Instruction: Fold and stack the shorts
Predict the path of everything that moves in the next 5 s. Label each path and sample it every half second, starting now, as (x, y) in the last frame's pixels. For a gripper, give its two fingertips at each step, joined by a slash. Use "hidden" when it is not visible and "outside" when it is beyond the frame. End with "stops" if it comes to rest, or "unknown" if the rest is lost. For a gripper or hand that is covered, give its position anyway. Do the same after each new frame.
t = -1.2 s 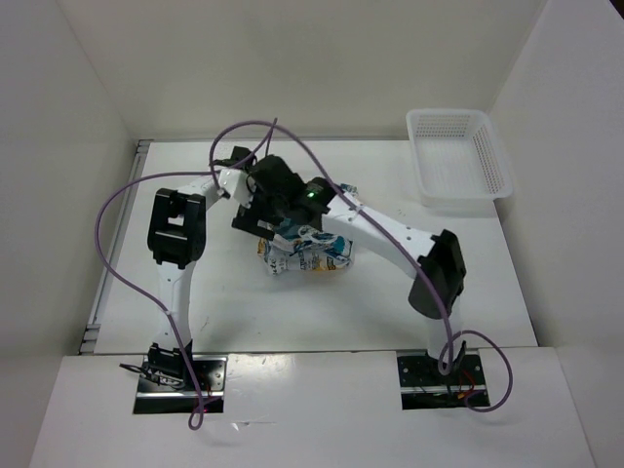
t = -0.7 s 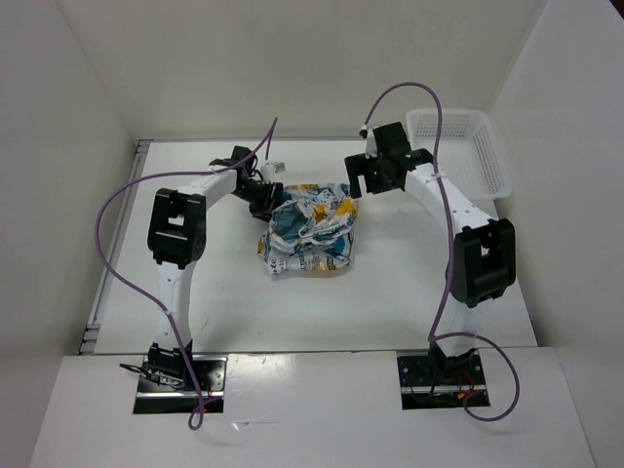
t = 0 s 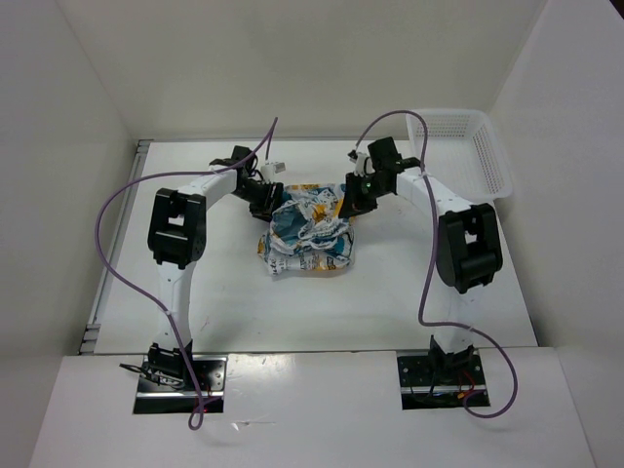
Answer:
colorful printed shorts: (308, 230) (308, 230) (304, 223) (295, 214) (290, 219) (290, 219) (288, 218) (286, 215) (294, 226) (301, 230) (301, 229)
robot's left gripper: (277, 224)/(286, 224) (277, 223)/(286, 223) (264, 208)/(282, 209) (226, 185)/(248, 184) (229, 183)/(251, 182) (228, 186)/(250, 184) (253, 202)/(267, 202) (252, 206)/(254, 206) (260, 202)/(263, 202) (265, 207)/(270, 208) (268, 206)/(274, 207)
robot's right gripper: (340, 217)/(341, 217) (302, 196)/(302, 196) (274, 184)/(289, 185) (266, 171)/(283, 168) (245, 194)/(266, 186) (259, 198)/(282, 186) (323, 229)/(346, 219) (327, 240)/(329, 239) (330, 263)/(342, 259) (325, 190)/(340, 186) (326, 193)/(342, 192)

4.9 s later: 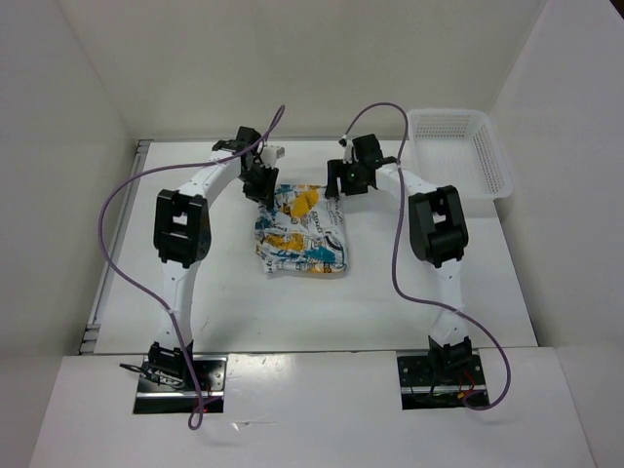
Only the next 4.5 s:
robot's left gripper: (268, 205)/(274, 207) (266, 199)/(272, 201) (264, 181)/(277, 185) (248, 170)/(270, 175) (242, 224)/(263, 226) (252, 229)/(273, 234) (269, 233)/(274, 234) (262, 244)/(263, 244) (250, 249)/(269, 251) (225, 207)/(249, 209)
robot's right gripper: (326, 196)/(344, 194) (334, 192)/(334, 192) (331, 187)/(343, 186) (332, 166)/(352, 156) (337, 213)/(340, 209) (336, 217)/(342, 212) (337, 205)/(349, 200) (341, 202)/(341, 202) (327, 199)/(346, 195) (349, 170)/(374, 159)

